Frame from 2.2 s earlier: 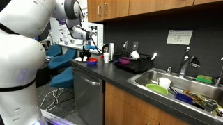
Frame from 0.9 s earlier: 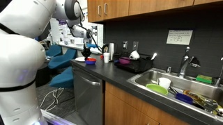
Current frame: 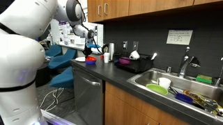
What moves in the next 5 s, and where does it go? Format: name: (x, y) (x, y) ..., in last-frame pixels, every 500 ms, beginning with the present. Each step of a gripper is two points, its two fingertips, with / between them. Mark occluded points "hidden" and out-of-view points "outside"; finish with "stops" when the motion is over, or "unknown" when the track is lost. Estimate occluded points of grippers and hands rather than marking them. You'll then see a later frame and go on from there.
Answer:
red bowl: (91, 59) (95, 58) (98, 55) (101, 50) (107, 45) (114, 44) (121, 45) (125, 48) (128, 52) (132, 55) (134, 59)
blue bowl: (91, 62) (94, 61) stops
gripper: (86, 59)/(85, 59) (90, 57)/(89, 57) (92, 55)/(92, 55) (95, 51)/(95, 51) (101, 46)/(100, 46) (107, 44)/(107, 44) (114, 45)/(114, 45) (117, 48)/(117, 48) (122, 50)/(121, 50) (126, 53)/(125, 53) (127, 54)/(126, 54)

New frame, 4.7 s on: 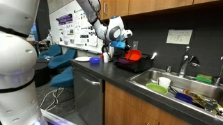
red bowl: (133, 55) (134, 62) stops
gripper: (127, 54)/(126, 54) (127, 54)/(124, 54) (120, 51)/(114, 50) (105, 49)/(98, 47) (101, 56)/(94, 54) (97, 60)/(90, 58) (93, 60)/(86, 59) (91, 59)/(83, 58) (90, 58)/(83, 58) (88, 60)/(82, 61) (89, 60)/(84, 61)

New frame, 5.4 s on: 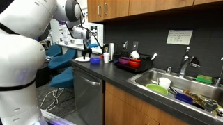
blue bowl: (95, 60) (95, 60) (95, 60) (95, 60) (96, 60) (99, 58) (105, 53) (109, 49) (111, 45) (115, 43) (121, 46)
white disposable cup: (106, 58) (106, 58) (106, 58) (106, 58) (106, 58) (108, 58) (111, 57) stops
gripper: (89, 58)/(84, 59) (91, 59)/(86, 61) (92, 60)/(87, 62) (92, 61)/(88, 63) (92, 61)/(90, 62) (93, 59)/(93, 59) (99, 54)/(98, 54) (103, 50)/(103, 51) (105, 48)/(104, 48) (109, 44)/(109, 44) (115, 46)/(115, 46)

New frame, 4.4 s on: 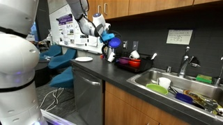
blue bowl: (114, 43) (120, 46) (121, 48) (119, 49) (119, 50) (122, 52) (125, 53) (125, 56) stops
gripper: (108, 44)/(107, 44) (114, 45)/(114, 45) (115, 49)/(114, 49) (110, 51)/(109, 51) (113, 48)/(112, 48) (117, 50)/(116, 51) (119, 53)/(118, 53) (121, 53)/(118, 53) (119, 46)/(112, 46) (104, 42)/(96, 41) (99, 45)/(91, 43)

